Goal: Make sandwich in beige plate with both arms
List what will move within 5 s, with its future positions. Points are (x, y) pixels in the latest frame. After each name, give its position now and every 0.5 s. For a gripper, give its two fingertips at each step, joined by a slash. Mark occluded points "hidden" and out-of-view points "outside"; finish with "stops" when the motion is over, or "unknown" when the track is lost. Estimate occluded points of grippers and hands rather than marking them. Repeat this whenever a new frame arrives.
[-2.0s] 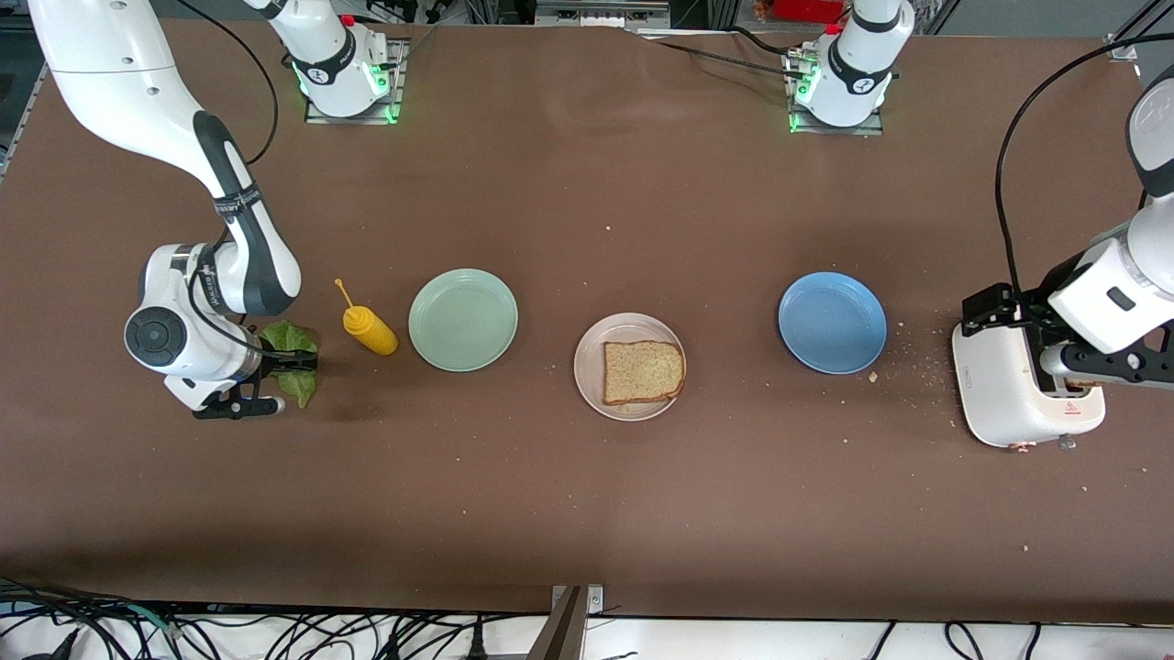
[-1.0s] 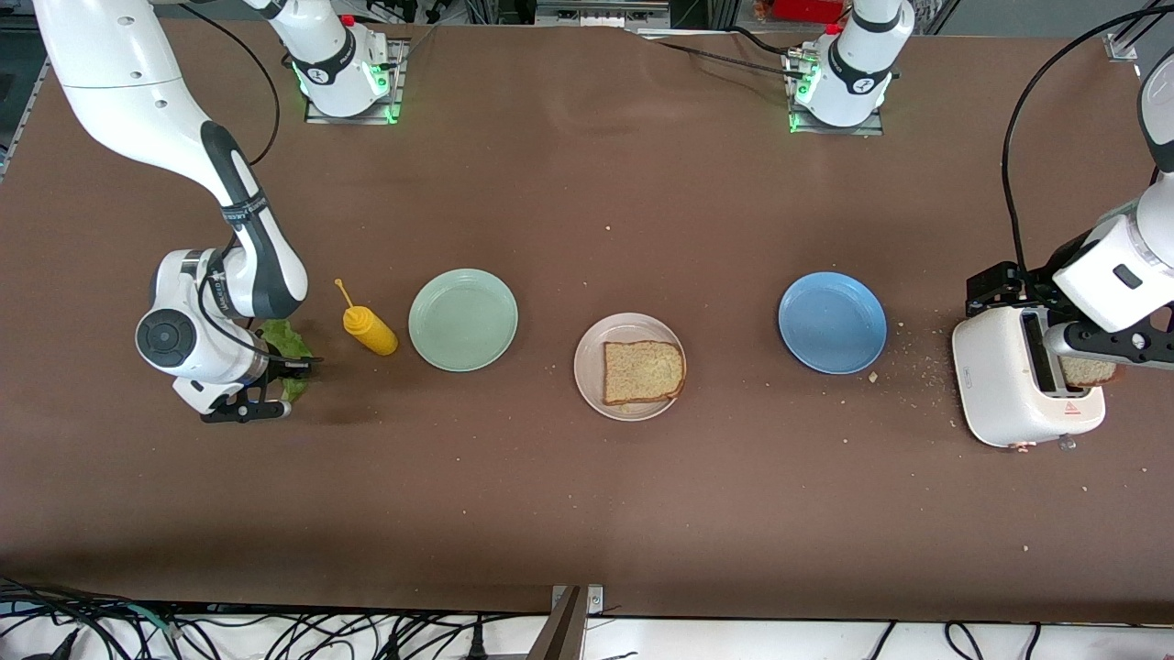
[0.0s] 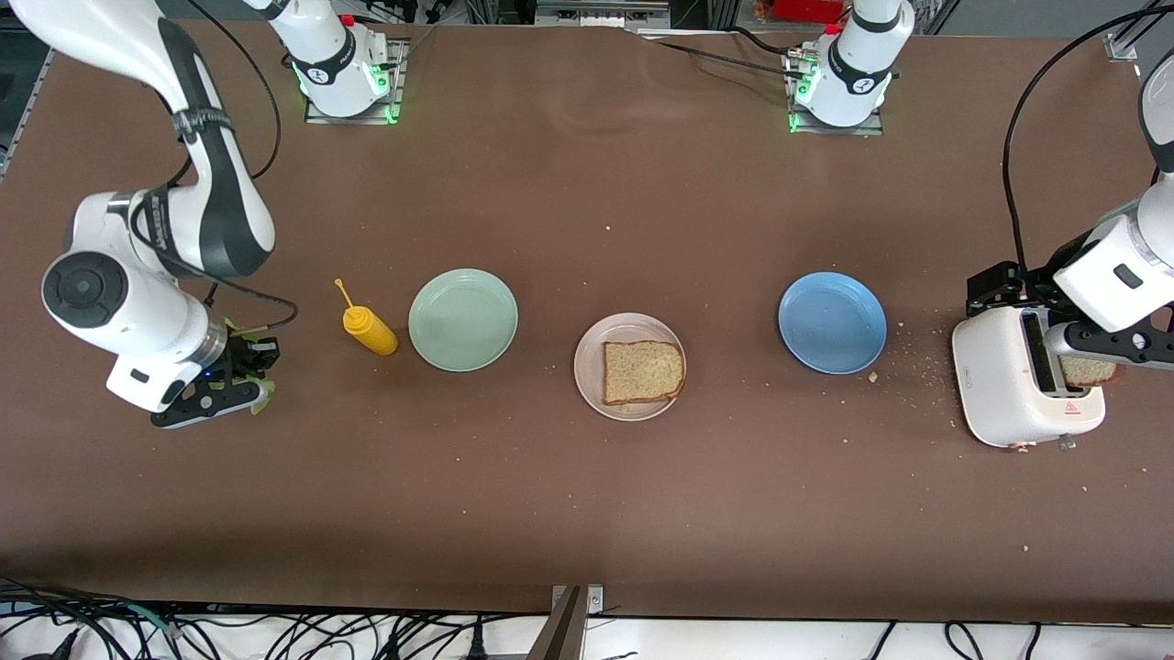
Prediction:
green lettuce leaf: (249, 374) (336, 359) (464, 333) (542, 343) (599, 353) (616, 358) (624, 360) (633, 359) stops
robot's left gripper: (971, 308)/(1046, 319) (972, 308)/(1048, 319) (972, 308)/(1048, 319) (978, 309)/(1054, 319) (981, 308)/(1056, 318) (998, 307)/(1073, 318) (1027, 304)/(1103, 320) (1029, 304)/(1105, 319) (1053, 304)/(1129, 316) (1054, 305)/(1129, 317) (1070, 321)/(1143, 329)
robot's right gripper: (251, 375)/(257, 374) (323, 356)/(330, 353) (465, 331)/(470, 327) (559, 336)/(564, 333) (607, 353)/(612, 350) (629, 353)/(633, 349) (634, 356)/(638, 353) (625, 372)/(653, 350) (615, 380)/(656, 348) (568, 373)/(611, 342) (467, 326)/(515, 297)

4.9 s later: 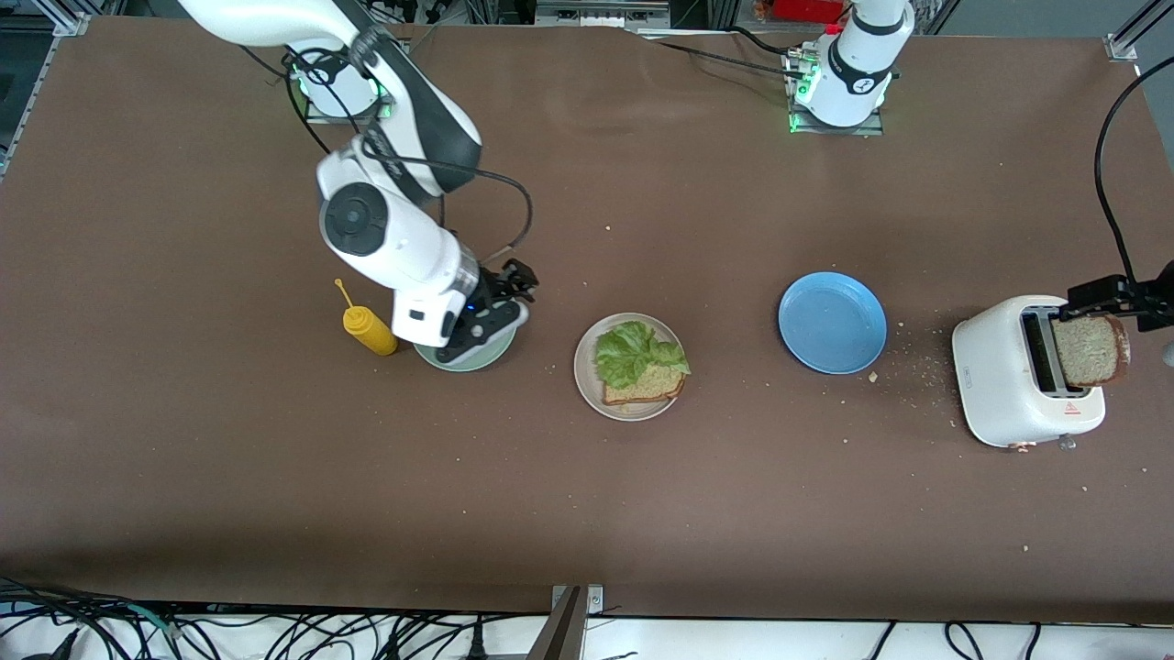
slice of toasted bread: (1088, 350) (1088, 350) (1090, 349) (1091, 348) (1036, 341) (970, 332) (905, 324) (823, 339) (738, 358) (653, 377) (630, 355)
robot's left gripper: (1065, 315)/(1138, 324) (1120, 357)/outside (1080, 355)/(1117, 358) (1092, 354)/(1099, 354) (1132, 332)/(1137, 333) (1069, 331)/(1075, 333) (926, 326)/(932, 327) (823, 344)/(826, 344) (730, 382)/(733, 381) (661, 387)/(664, 385) (635, 359)/(638, 359)
robot's right gripper: (478, 330)/(526, 300) (371, 316)/(425, 294) (261, 312)/(319, 295) (185, 275)/(255, 261) (133, 233)/(208, 224) (95, 214)/(172, 213) (94, 217)/(170, 217) (96, 224)/(171, 224) (102, 227)/(177, 227) stops

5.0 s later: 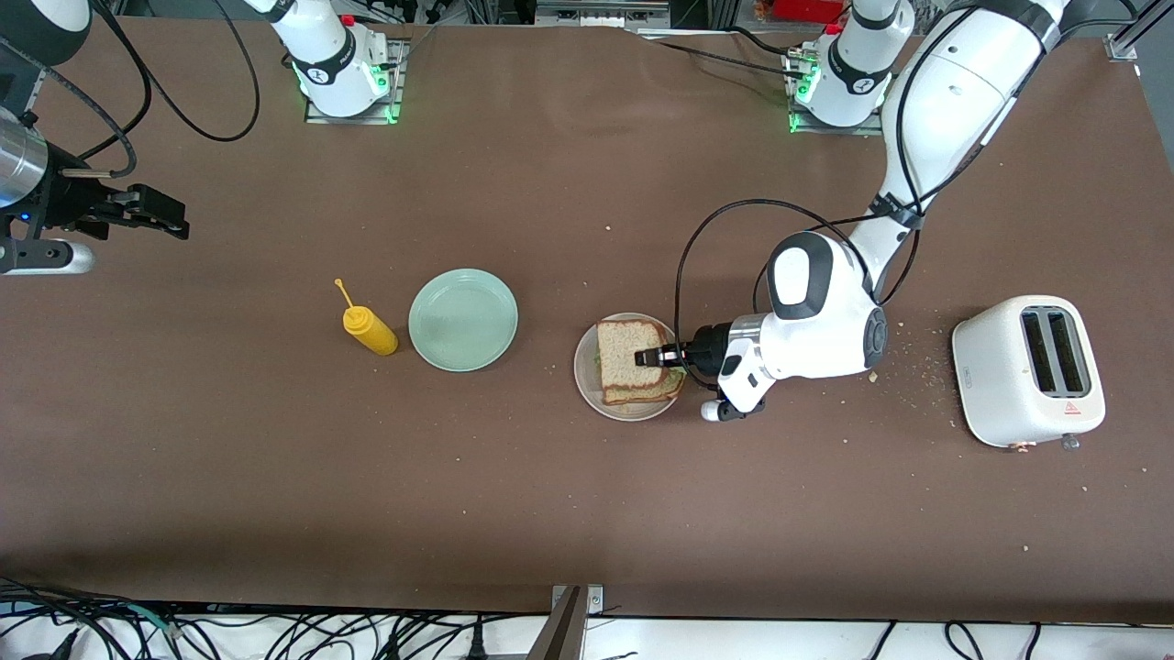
slice of toasted bread: (629, 354) (631, 352) (635, 356) (638, 362) (641, 370) stops
robot's left gripper: (635, 358)/(638, 358) (636, 353)/(639, 353) (637, 362)/(648, 362) (641, 371)/(675, 374) (666, 366)/(705, 375) (730, 361)/(776, 376) (819, 334)/(880, 354) (904, 304)/(982, 321) (931, 265)/(1009, 275) (937, 240)/(1009, 245) (926, 228)/(1000, 234)

